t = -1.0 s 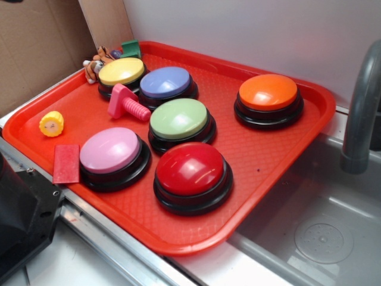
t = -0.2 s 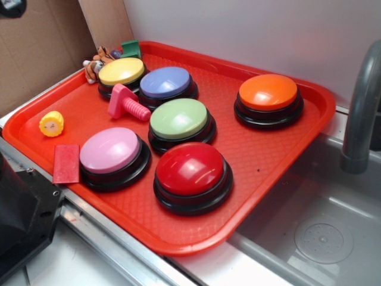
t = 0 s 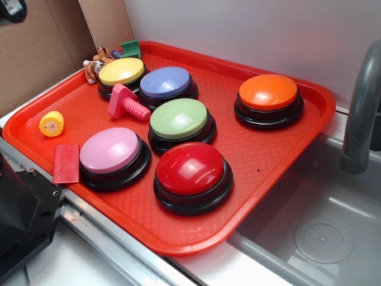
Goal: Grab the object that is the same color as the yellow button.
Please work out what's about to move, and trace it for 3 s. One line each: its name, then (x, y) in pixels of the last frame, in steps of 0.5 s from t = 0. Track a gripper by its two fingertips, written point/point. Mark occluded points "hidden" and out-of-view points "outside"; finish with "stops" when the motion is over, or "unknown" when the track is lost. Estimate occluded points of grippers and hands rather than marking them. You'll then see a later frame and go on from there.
yellow toy corn piece: (52, 124) (52, 124) (52, 124) (54, 123) (57, 121) (50, 104) (53, 66)
robot's right gripper: outside/(15, 23) outside/(26, 61) (7, 108)/(50, 93) (30, 126)/(71, 112) (48, 133)/(83, 121) (41, 118)/(72, 107) (54, 72)/(82, 69)

